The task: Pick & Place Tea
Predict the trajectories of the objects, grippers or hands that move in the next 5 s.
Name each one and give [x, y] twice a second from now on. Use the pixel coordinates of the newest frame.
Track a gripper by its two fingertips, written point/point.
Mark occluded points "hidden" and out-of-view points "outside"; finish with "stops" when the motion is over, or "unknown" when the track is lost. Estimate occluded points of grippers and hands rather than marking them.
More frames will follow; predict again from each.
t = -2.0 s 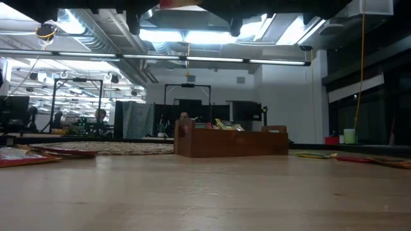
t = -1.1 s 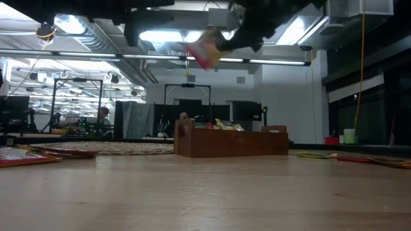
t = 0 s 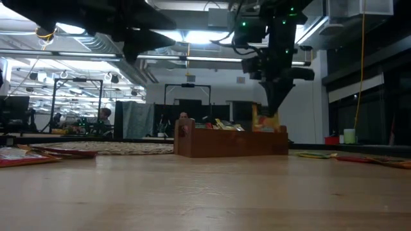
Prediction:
orange and red tea packet: [265, 122] [262, 124] [262, 126] [262, 132] [261, 138] [261, 138] [261, 138] [261, 138] hidden hidden [261, 138]
green and yellow tea packet: [315, 155] [315, 155] [315, 155] [315, 155] [315, 155] [315, 155] [314, 156] [313, 156] [289, 160] [273, 163] [256, 163]
robot's left gripper: [176, 41]/[177, 27] [177, 47]/[178, 34] [177, 47]/[178, 34] [177, 47]/[178, 34] [174, 53]/[173, 38] [172, 58]/[172, 44] [172, 59]/[171, 46] [171, 61]/[170, 48] [171, 60]/[170, 46] [170, 57]/[168, 42] [183, 88]/[183, 78]
robot's right gripper: [273, 112]/[272, 112] [269, 113]/[268, 112] [266, 112]/[265, 112] [266, 112]/[262, 111] [276, 96]/[274, 98] [302, 134]/[302, 134] [307, 144]/[308, 144] [313, 157]/[313, 157] [285, 155]/[285, 155] [224, 92]/[224, 92] [277, 136]/[278, 136]

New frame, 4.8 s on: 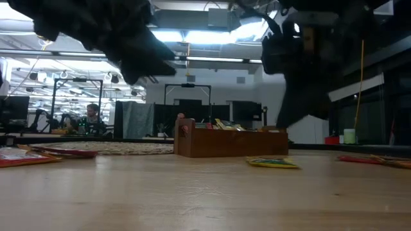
green and yellow tea packet: [273, 163] [232, 163] [191, 163] [174, 163] [182, 160] [188, 159] [188, 159] [190, 156] [194, 153] [213, 133] [242, 101]
robot's left gripper: [175, 71]/[175, 58] [180, 111]/[180, 103] [169, 118]/[166, 111] [163, 113]/[163, 111] [154, 156]/[154, 156] [158, 175]/[158, 175] [158, 176]/[158, 176] [166, 171]/[166, 171] [167, 165]/[167, 165] [164, 159]/[162, 156] [182, 121]/[181, 114]
robot's right gripper: [277, 127]/[277, 127] [279, 161]/[279, 161] [214, 162]/[215, 162] [211, 107]/[212, 108] [206, 108]/[213, 117] [211, 146]/[219, 152] [199, 145]/[208, 154] [195, 144]/[201, 149] [201, 149]/[202, 149] [228, 128]/[228, 129] [246, 90]/[247, 91]

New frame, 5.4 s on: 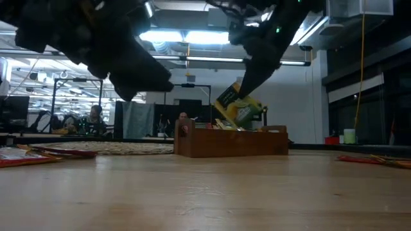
green and yellow tea packet: [238, 107] [240, 122] [234, 121] [233, 126] stops
red tea packet: [360, 160] [360, 160] [360, 160] [360, 160] [360, 160] [360, 160] [360, 160] [330, 161] [314, 161] [312, 160] [293, 162]
robot's left gripper: [173, 89]/[170, 80] [173, 80]/[171, 69] [175, 81]/[174, 70] [175, 81]/[174, 70] [177, 80]/[176, 69] [177, 83]/[177, 73] [181, 87]/[181, 79] stops
robot's right gripper: [241, 98]/[241, 98] [244, 116]/[244, 116] [238, 113]/[238, 113] [240, 118]/[242, 117] [242, 105]/[244, 104] [293, 102]/[293, 106] [355, 150]/[356, 150] [337, 161]/[337, 161] [282, 149]/[283, 149] [299, 145]/[300, 145] [294, 168]/[295, 168]

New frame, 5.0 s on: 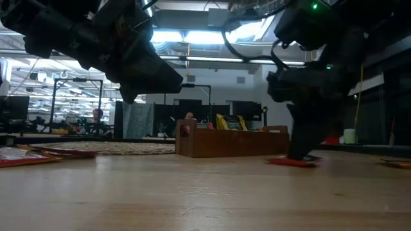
red tea packet: [293, 162] [217, 163] [204, 162] [197, 161] [198, 162] [199, 162] [199, 160] [199, 157] [197, 155] [200, 155] [204, 156]
robot's left gripper: [181, 90]/[182, 82] [179, 90]/[180, 81] [176, 98]/[176, 97] [176, 158]/[176, 158] [164, 174]/[164, 174] [177, 150]/[177, 150] [170, 163]/[170, 163] [166, 173]/[166, 173] [165, 174]/[165, 174] [169, 171]/[169, 171] [173, 168]/[173, 168]
robot's right gripper: [294, 168]/[295, 168] [214, 157]/[215, 157] [216, 126]/[216, 127] [233, 138]/[233, 138] [245, 159]/[248, 160] [252, 168]/[256, 169] [245, 166]/[250, 168] [227, 155]/[233, 161] [222, 142]/[226, 154] [208, 142]/[215, 152] [211, 149]/[214, 154]

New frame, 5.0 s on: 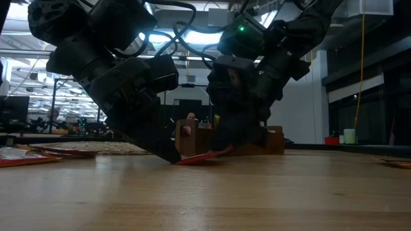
red tea packet: [204, 156] [202, 155] [205, 136] [209, 117] [211, 108] [209, 116] [207, 124] [204, 129] stops
robot's left gripper: [173, 168]/[173, 168] [173, 165]/[173, 165] [164, 147]/[164, 147] [175, 130]/[175, 130] [181, 131]/[181, 130] [185, 129]/[185, 129] [188, 126]/[188, 126] [191, 123]/[191, 122] [193, 120]/[193, 119] stops
robot's right gripper: [211, 149]/[214, 154] [215, 154]/[215, 154] [219, 105]/[219, 105] [215, 81]/[215, 81] [212, 95]/[212, 95] [211, 104]/[210, 104] [209, 104]/[208, 104] [219, 103]/[219, 105] [315, 124]/[313, 129] [401, 140]/[401, 140] outside

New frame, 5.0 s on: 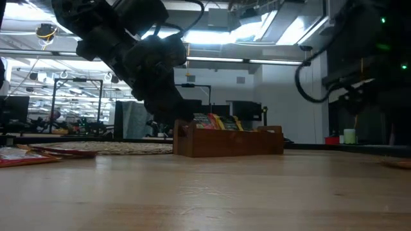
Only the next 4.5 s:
orange and red tea packet: [399, 164] [303, 164] [233, 158] [233, 158] [227, 160] [201, 168] [191, 169] stops
robot's left gripper: [192, 119]/[193, 119] [201, 109]/[201, 108] [210, 96]/[210, 96] [206, 97]/[206, 97] [198, 104]/[198, 104] [188, 106]/[188, 106] [153, 106]/[153, 106] [163, 143]/[163, 143] [169, 168]/[169, 168] [162, 176]/[162, 176]
robot's right gripper: outside [307, 161]/[307, 161] [228, 141]/[228, 141] [242, 132]/[243, 132] [232, 157]/[233, 157] [187, 121]/[187, 122] [202, 97]/[203, 98] [221, 112]/[222, 112] [219, 118]/[220, 119] [217, 127]/[222, 134]

